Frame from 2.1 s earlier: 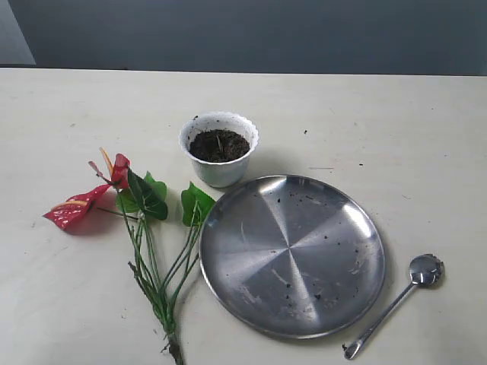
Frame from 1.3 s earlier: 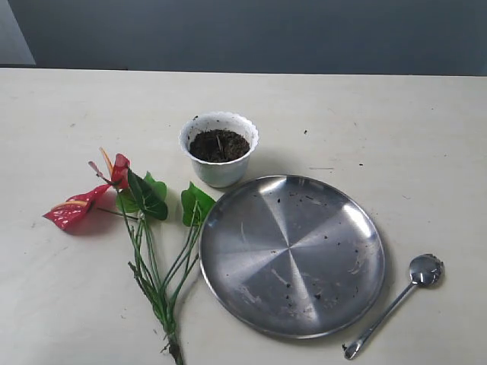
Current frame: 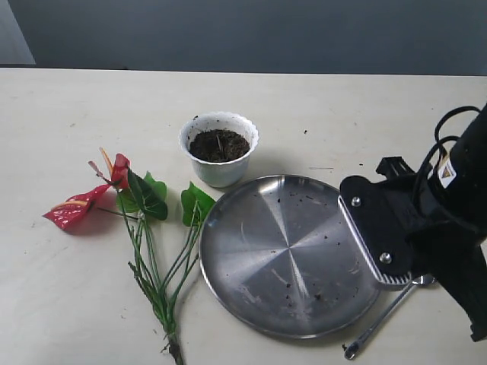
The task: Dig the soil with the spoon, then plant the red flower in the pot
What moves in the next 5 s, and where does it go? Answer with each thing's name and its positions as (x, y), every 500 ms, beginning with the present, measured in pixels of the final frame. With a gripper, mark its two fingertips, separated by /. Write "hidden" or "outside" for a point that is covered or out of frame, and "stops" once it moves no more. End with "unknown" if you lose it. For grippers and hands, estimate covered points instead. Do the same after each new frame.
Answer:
metal spoon: (397, 303) (397, 303) (397, 303) (397, 303) (397, 303) (397, 303) (397, 303) (415, 307) (434, 336) (371, 272) (301, 88)
robot's right gripper: (394, 277)/(394, 277) (406, 293)/(406, 293) (402, 314)/(389, 282) (415, 319)/(402, 287) (411, 311)/(398, 279) (406, 313)/(395, 284) (405, 322)/(393, 293) (409, 310)/(408, 307) (445, 331)/(442, 328) (368, 273)/(367, 269) (296, 90)/(299, 88)

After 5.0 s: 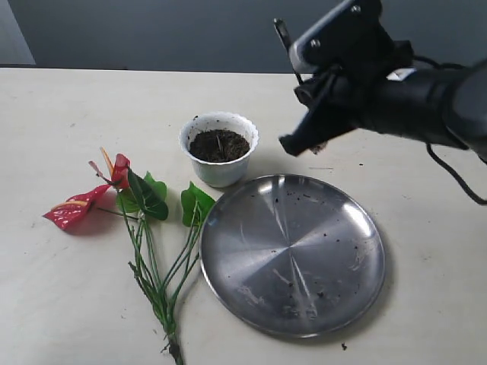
metal spoon: (301, 88) (240, 36) (218, 61) (217, 88) (218, 99) (216, 99) (214, 79) (214, 100) stops
robot's right gripper: (296, 90)/(299, 88) (234, 30)/(237, 29) (201, 50)/(204, 50) (218, 104)/(220, 104) (212, 49)/(215, 48) (215, 107)/(217, 106) (210, 33)/(213, 32) (213, 108)/(215, 108) (213, 106)/(215, 105) (205, 35)/(208, 34) (206, 64)/(209, 63)

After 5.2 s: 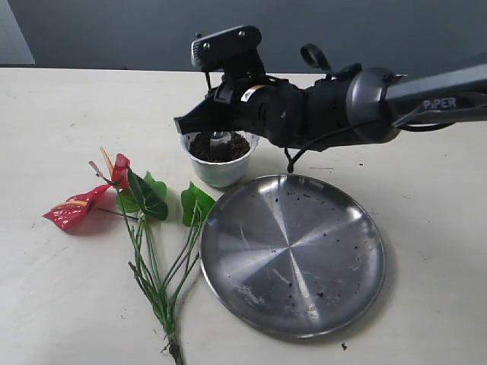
metal spoon: (212, 96) (215, 78) (243, 89) (307, 186) (302, 240) (299, 259) stops
red flower with green stems: (139, 232) (139, 232) (139, 232) (139, 232) (139, 232) (139, 232) (139, 232) (140, 235) (111, 211) (68, 171) (66, 105)
robot's right gripper: (210, 105)/(212, 104) (206, 39)/(208, 38) (253, 96)/(255, 94) (302, 194)/(303, 191) (293, 250)/(293, 248) (289, 260)/(291, 242) (142, 242)/(168, 219) (129, 259)/(159, 236) (127, 257)/(138, 250) (67, 220)/(70, 219) (103, 26)/(106, 25)

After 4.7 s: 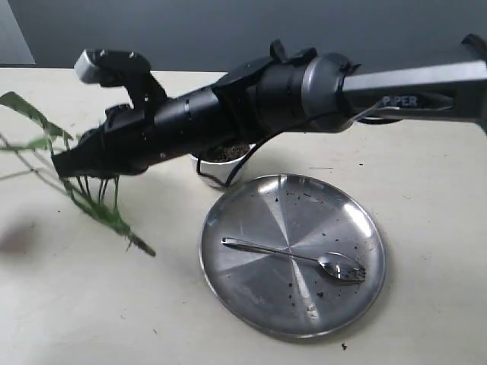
red flower with green stems: (53, 157) (72, 78) (100, 119) (100, 175) (100, 212) (100, 211) (98, 198) (87, 132) (114, 4) (164, 4) (259, 19)
robot's right gripper: (60, 166)/(62, 165) outside (116, 130)/(119, 130) (112, 196)/(114, 195) (114, 234)/(137, 219) (124, 241)/(151, 210) (131, 252)/(157, 222) (120, 220)/(123, 217) outside outside (229, 57)/(233, 56)

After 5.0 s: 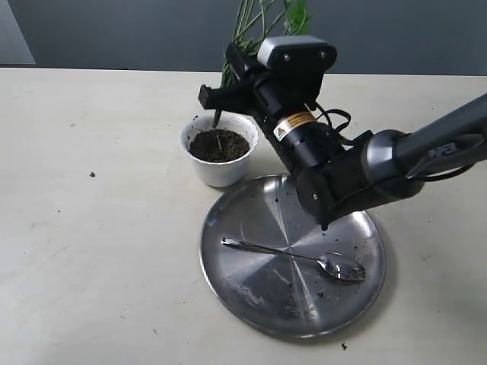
red flower with green stems: (259, 19) (240, 39) (218, 46) (202, 57) (194, 57) (194, 57) (183, 62) (180, 67) stops
robot's right gripper: (229, 57)/(233, 56) (218, 91)/(222, 90) (208, 103)/(211, 101) (200, 120)/(203, 118) (199, 123)/(202, 122) (200, 124)/(203, 122) (196, 135)/(211, 129) (195, 109)/(210, 104) (326, 57)/(327, 57) (381, 92)/(381, 92) (372, 96)/(373, 96)

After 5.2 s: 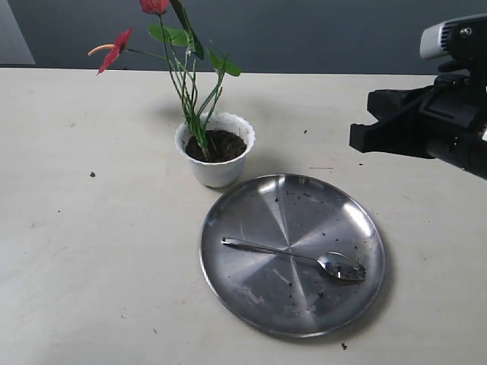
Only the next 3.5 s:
robot's right gripper: (372, 97)/(373, 97) (438, 155)/(438, 154) outside outside outside stops

